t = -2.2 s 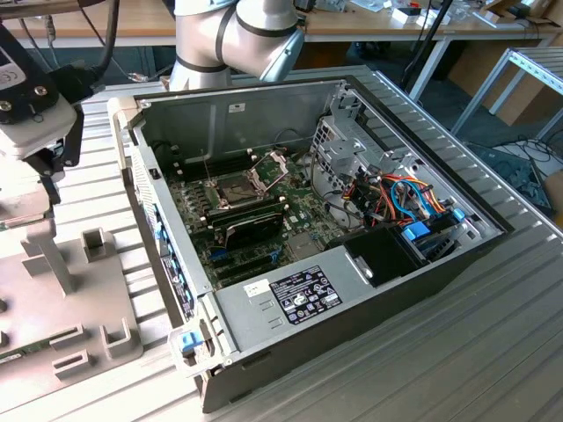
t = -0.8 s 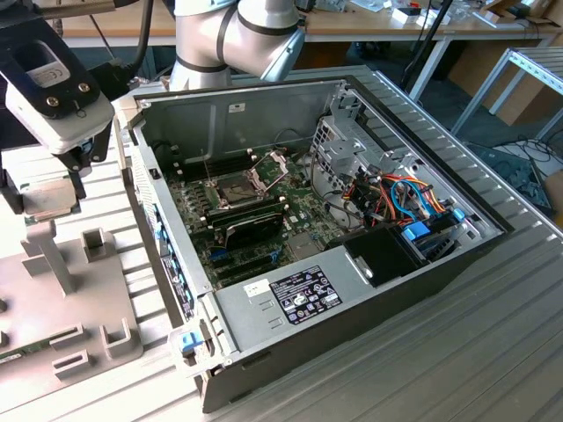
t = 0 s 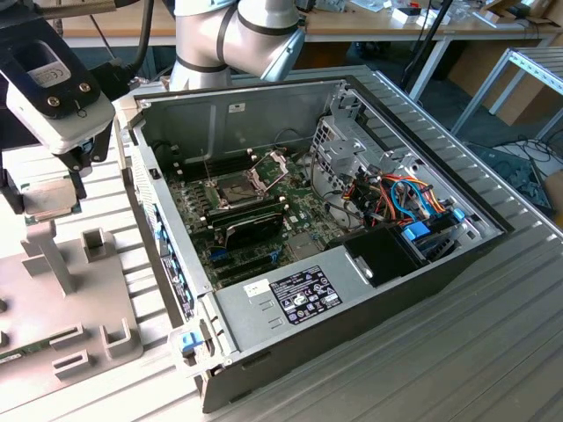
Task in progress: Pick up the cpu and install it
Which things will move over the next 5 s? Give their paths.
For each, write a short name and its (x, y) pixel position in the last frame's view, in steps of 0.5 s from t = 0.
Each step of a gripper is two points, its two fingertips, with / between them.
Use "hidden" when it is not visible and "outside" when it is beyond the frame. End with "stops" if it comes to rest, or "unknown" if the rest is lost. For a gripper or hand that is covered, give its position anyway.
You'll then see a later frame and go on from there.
square silver CPU: (50, 199) (55, 198) (60, 197) (67, 196) (75, 195) (83, 193) (92, 191) (100, 190) (111, 188) (123, 186) (134, 184)
gripper: (80, 194)/(27, 207) (80, 194)/(28, 207) (85, 193)/(33, 206) (94, 191)/(44, 204) (102, 190)/(53, 202) (110, 188)/(61, 200) (119, 186)/(71, 198) (126, 185)/(79, 197) (134, 183)/(88, 195) (145, 181)/(100, 192) (156, 179)/(112, 190)

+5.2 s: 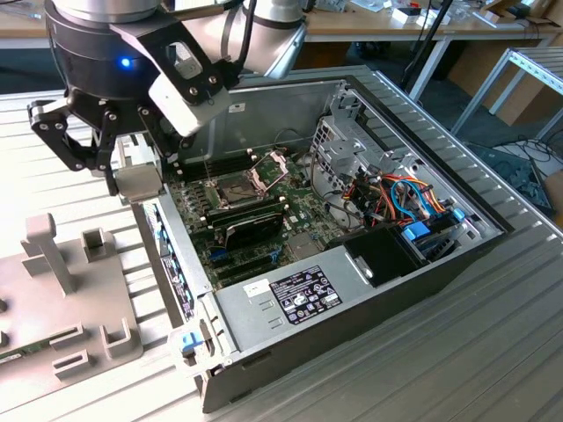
square silver CPU: (138, 183) (147, 181) (155, 179) (163, 178) (170, 177) (178, 175) (188, 173) (197, 172) (206, 170) (215, 168) (217, 168)
gripper: (160, 178)/(117, 189) (167, 177)/(124, 188) (175, 175)/(133, 186) (183, 174)/(142, 184) (190, 173)/(150, 183) (197, 171)/(157, 181) (205, 169)/(167, 179) (215, 167)/(178, 177) (223, 166)/(186, 175) (232, 164)/(196, 173) (233, 164)/(197, 173)

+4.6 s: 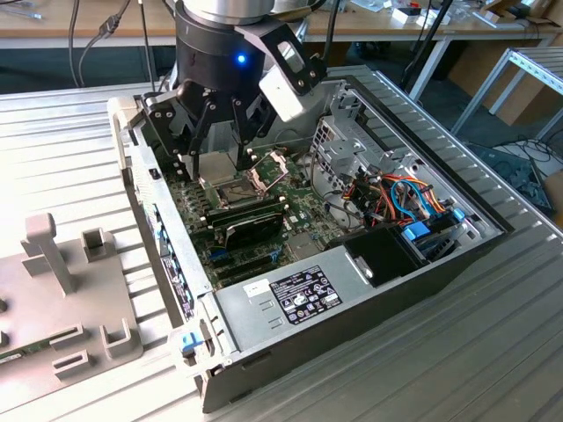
square silver CPU: (216, 168) (217, 168) (218, 168) (221, 167) (225, 166) (230, 165) (236, 164) (241, 164) (247, 163) (253, 162) (258, 161)
gripper: (232, 164)/(196, 173) (233, 164)/(197, 173) (234, 164)/(198, 173) (237, 163)/(201, 172) (240, 162)/(205, 171) (243, 162)/(208, 171) (249, 161)/(214, 169) (255, 159)/(222, 168) (260, 158)/(227, 167) (265, 157)/(233, 166) (271, 156)/(239, 164)

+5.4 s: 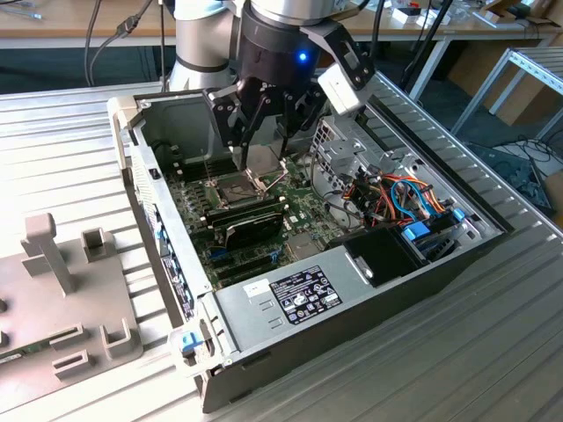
square silver CPU: (261, 160) (264, 159) (266, 159) (267, 159) (264, 156) (260, 150) (257, 147) (255, 145) stops
gripper: (274, 156)/(242, 164) (277, 155)/(246, 163) (279, 154)/(248, 163) (280, 154)/(248, 163) (279, 154)/(248, 162) (275, 149)/(244, 157) (269, 143)/(239, 150) stops

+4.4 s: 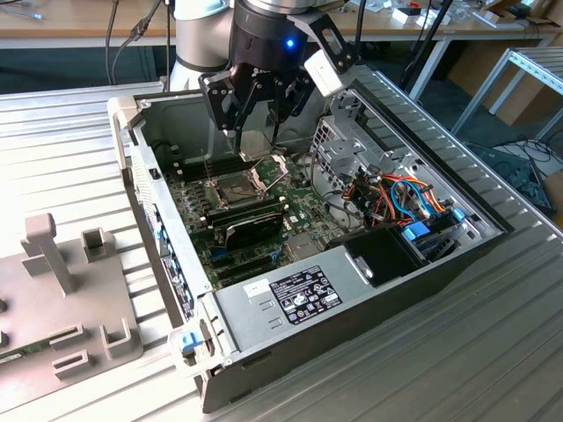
square silver CPU: (254, 144) (254, 144) (252, 143) (250, 141) (247, 140) (244, 136) (242, 134) stops
gripper: (267, 140)/(236, 148) (267, 140)/(236, 147) (266, 139)/(235, 146) (263, 138)/(233, 145) (259, 136)/(230, 143) (256, 133)/(226, 140) (253, 131)/(224, 137) stops

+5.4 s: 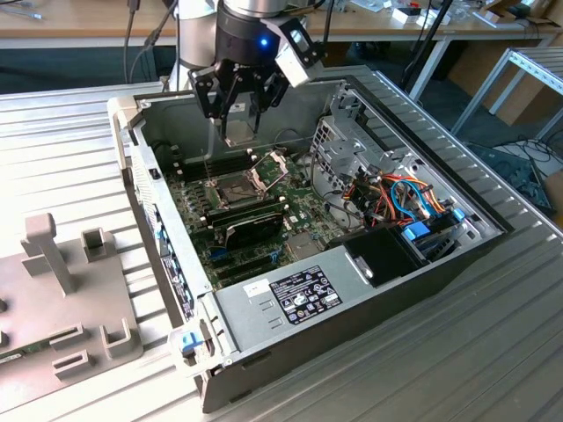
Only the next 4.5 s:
gripper: (251, 128)/(223, 134) (257, 128)/(230, 134) (260, 129)/(233, 134) stops

